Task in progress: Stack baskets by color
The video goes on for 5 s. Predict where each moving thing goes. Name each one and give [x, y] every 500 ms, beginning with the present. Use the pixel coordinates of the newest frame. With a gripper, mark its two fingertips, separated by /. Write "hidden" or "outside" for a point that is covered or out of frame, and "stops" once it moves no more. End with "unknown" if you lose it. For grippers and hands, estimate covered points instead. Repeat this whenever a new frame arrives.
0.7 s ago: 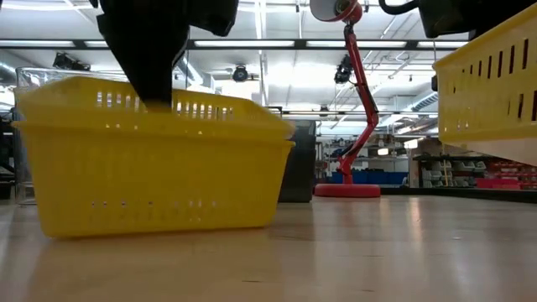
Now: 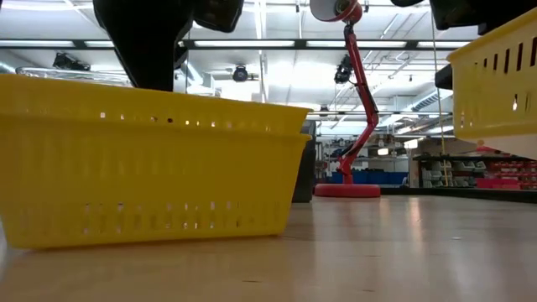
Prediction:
yellow plastic basket: [141, 179] [141, 179] [141, 179] [141, 179] [151, 176] [206, 168] [283, 175] [329, 180] stops
yellow plastic basket: [141, 153] [141, 163] [141, 165] [141, 165] [151, 163] [207, 153] [283, 161] [329, 166] stops
yellow plastic basket: [520, 89] [491, 92] [407, 38] [297, 4] [244, 18] [249, 79] [300, 116] [329, 147] [329, 152] stops
left gripper: [159, 117]/[155, 116] [187, 100]/[181, 89] [188, 72]/[180, 61] [149, 34]/[140, 29] outside outside outside outside outside outside [233, 10]/[182, 13]
right gripper: [492, 81]/[485, 84] [460, 80]/[454, 84] [390, 21]/[385, 26] outside outside [255, 76]/[250, 81] [289, 98]/[284, 102] [301, 97]/[296, 105] [336, 91]/[331, 87] [379, 64]/[396, 80] [417, 51]/[436, 86]

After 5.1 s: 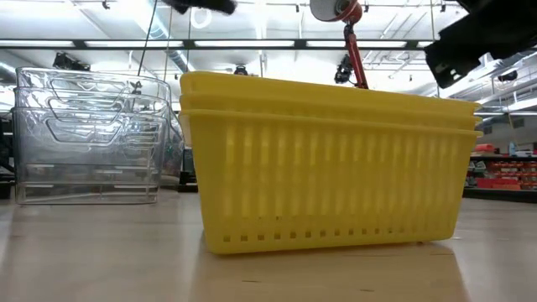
left gripper: [233, 10]/[182, 13] [171, 0]/[141, 30] [154, 23]/[111, 66] [143, 18]/[104, 65] [150, 53]/[107, 86] [124, 34]/[105, 77] [119, 31]/[105, 75] stops
right gripper: [425, 49]/[443, 87] [441, 58]/[453, 102] [440, 40]/[451, 93] [423, 39]/[438, 88] [408, 53]/[428, 96] [415, 51]/[440, 98] stops

